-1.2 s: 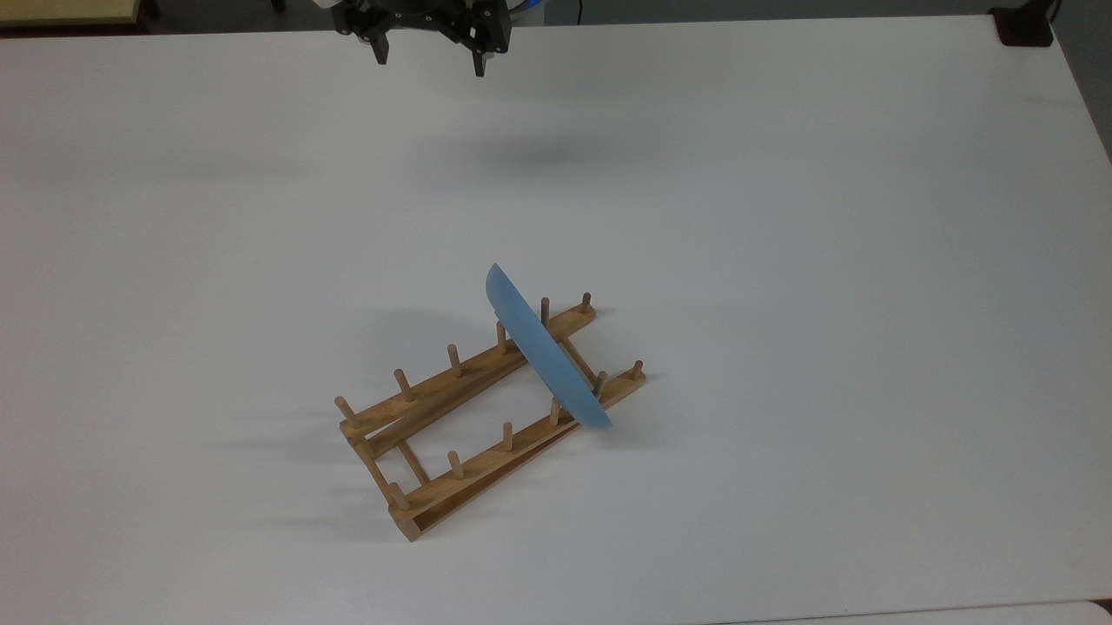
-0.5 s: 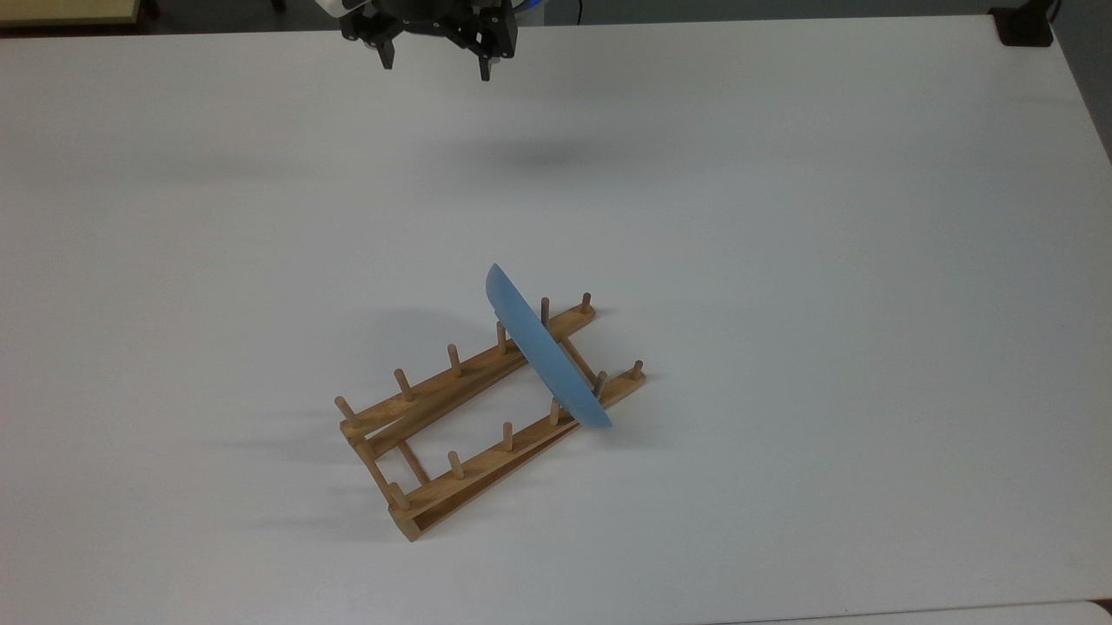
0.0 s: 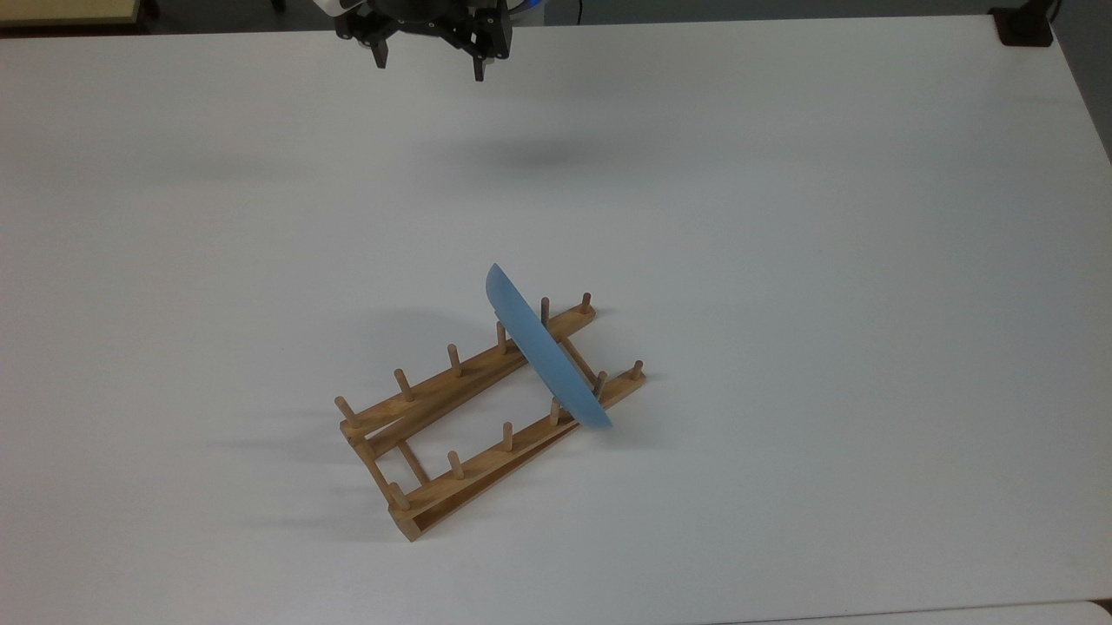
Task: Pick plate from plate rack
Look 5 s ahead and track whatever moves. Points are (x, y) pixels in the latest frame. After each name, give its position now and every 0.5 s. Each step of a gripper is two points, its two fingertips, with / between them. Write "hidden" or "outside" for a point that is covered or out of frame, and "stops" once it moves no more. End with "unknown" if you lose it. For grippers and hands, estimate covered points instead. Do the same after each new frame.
blue plate: (544, 347) (544, 347) (544, 347) (544, 347) (546, 351) (553, 359) (559, 348) (548, 313) (470, 212) (448, 186) (437, 208)
gripper: (387, 60)/(477, 72) (372, 58)/(464, 72) (367, 100)/(472, 117) (495, 258)/(564, 262) (499, 319)/(537, 322) (510, 323)/(515, 324) (501, 314)/(506, 315) (488, 268)/(495, 269) (368, 185)/(374, 184) (371, 182)/(375, 181) (348, 216)/(366, 213)

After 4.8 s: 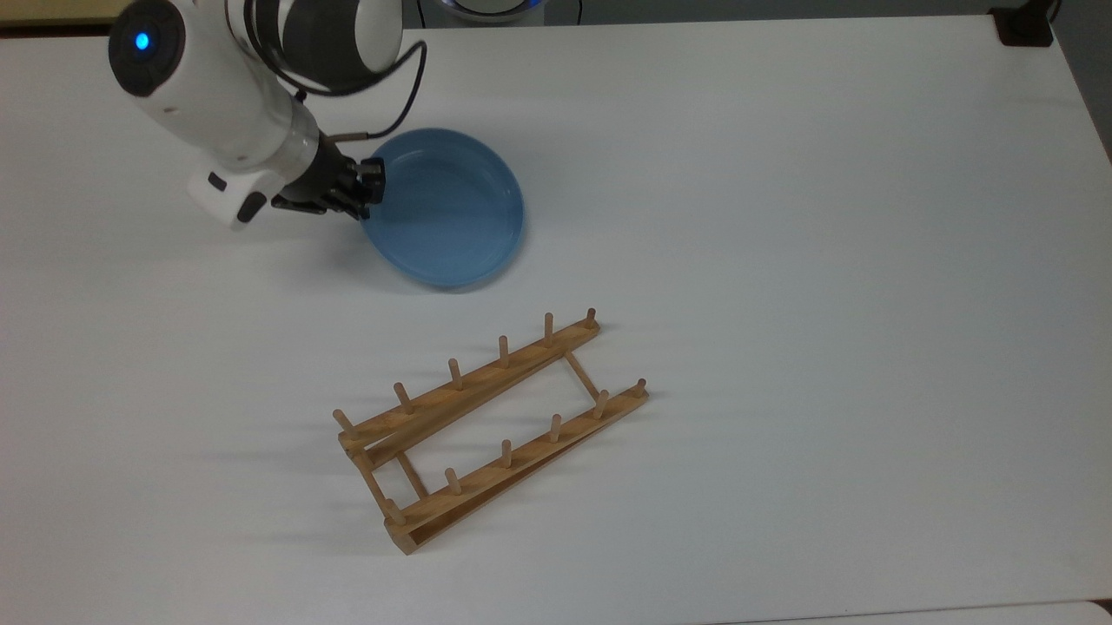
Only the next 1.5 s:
gripper: (364, 211)/(368, 210) (317, 214)/(370, 203) (292, 176)/(374, 173) (338, 84)/(429, 92)

